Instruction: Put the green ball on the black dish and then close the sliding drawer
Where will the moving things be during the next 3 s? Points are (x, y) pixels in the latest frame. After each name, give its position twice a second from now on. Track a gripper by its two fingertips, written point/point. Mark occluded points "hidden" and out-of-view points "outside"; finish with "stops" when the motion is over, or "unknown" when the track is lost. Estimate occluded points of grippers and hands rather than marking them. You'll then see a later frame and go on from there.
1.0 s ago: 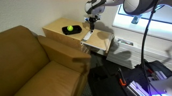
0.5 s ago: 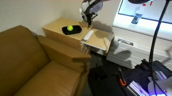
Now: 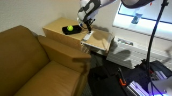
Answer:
gripper: (90, 33)/(88, 28) (90, 29)/(89, 24) (88, 21)/(87, 14) (88, 24)/(87, 16) (89, 33)/(88, 27) (94, 28)/(94, 23) (93, 29)/(93, 24)

